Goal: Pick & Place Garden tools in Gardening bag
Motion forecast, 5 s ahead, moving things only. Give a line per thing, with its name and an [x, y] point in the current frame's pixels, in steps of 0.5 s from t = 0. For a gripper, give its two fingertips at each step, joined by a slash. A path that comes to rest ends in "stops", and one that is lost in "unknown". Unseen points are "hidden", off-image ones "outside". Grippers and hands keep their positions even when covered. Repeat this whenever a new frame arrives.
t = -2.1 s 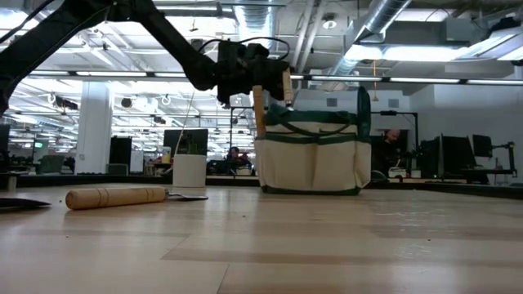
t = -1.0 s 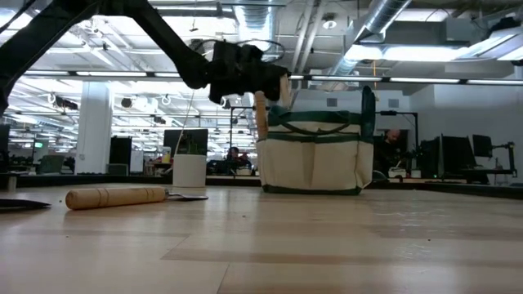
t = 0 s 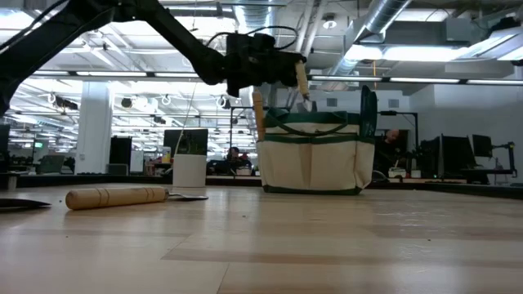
small wooden-handled garden tool: [306, 94] [309, 100] [312, 103] [310, 111] [309, 116] [309, 121] stops
robot's left gripper: [305, 55]/[302, 54] [307, 59]/[304, 58] [311, 62]/[309, 62] [311, 87]/[309, 86] [315, 85]/[311, 83] [317, 81]/[310, 78] [289, 3]/outside outside [160, 1]/outside [112, 6]/outside outside
robot's right gripper: outside outside outside outside outside outside outside outside outside [250, 5]/[251, 13] [176, 71]/[171, 72]

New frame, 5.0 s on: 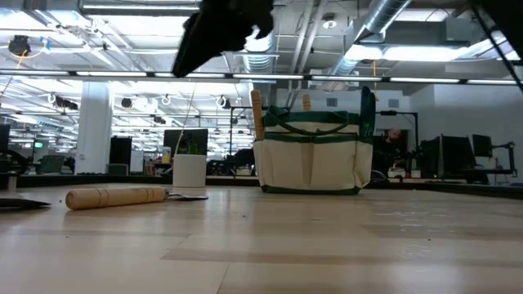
narrow trowel with wooden handle: [132, 197] [132, 197] [132, 197] [132, 197] [135, 197] [144, 187] [173, 122] [204, 48] hidden [323, 29] [330, 86]
robot's right gripper: [176, 71]/[171, 72] [134, 131]/[130, 127] [125, 189]/[119, 182] [127, 192]/[122, 185] [135, 203]/[130, 196] [148, 202]/[147, 200] [143, 104]/[146, 105] [222, 12]/[226, 13] outside [311, 32]/[316, 34] [320, 70]/[325, 70]

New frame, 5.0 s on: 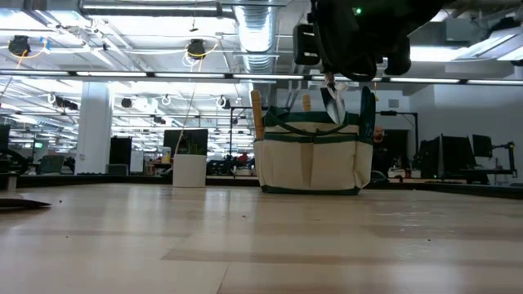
narrow trowel with wooden handle: [330, 86] [329, 86] [328, 90] [327, 105] [325, 125] stops
robot's left gripper: outside outside outside outside outside outside [103, 2]/outside [30, 40]/[30, 27] outside outside outside
robot's right gripper: [320, 70]/[325, 70] [321, 77]/[326, 78] [318, 72]/[323, 73] [312, 94]/[317, 95] [309, 109]/[317, 109] [311, 78]/[332, 78] [343, 3]/[362, 9] outside/[375, 1] outside/[368, 0] outside outside

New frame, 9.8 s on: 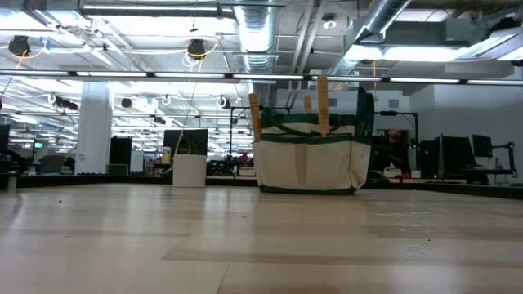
wide trowel with wooden handle: hidden hidden hidden hidden [306, 1] [301, 2] [293, 3] [286, 4] [282, 4] [280, 3] [272, 33]

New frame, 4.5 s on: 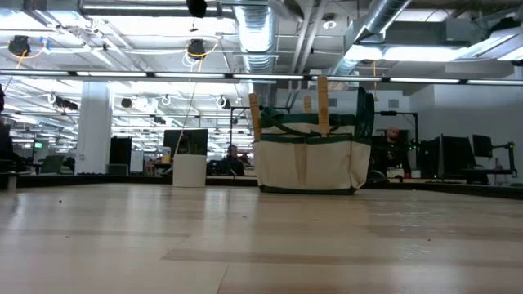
wide trowel with wooden handle: [280, 3] [272, 33] [265, 63] [264, 80] [268, 92] [268, 115] [268, 137] stops
robot's left gripper: outside outside [253, 36]/[254, 33] [261, 57]/[263, 56] [263, 54]/[264, 52] [268, 90]/[270, 89] [270, 104]/[271, 103] [267, 99]/[274, 98] outside outside outside

